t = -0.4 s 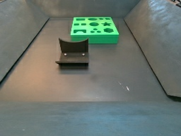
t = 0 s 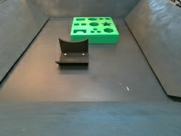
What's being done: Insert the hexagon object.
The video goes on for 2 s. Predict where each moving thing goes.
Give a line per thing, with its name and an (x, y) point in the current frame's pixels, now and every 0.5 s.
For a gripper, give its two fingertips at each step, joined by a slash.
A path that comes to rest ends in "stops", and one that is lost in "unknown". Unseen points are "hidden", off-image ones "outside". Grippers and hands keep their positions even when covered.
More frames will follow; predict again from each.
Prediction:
red hexagonal peg: hidden (109, 4) (111, 14) (110, 20) (109, 25)
robot gripper: outside outside (106, 12)/(117, 12) (105, 18)/(117, 18) (104, 24)/(115, 24)

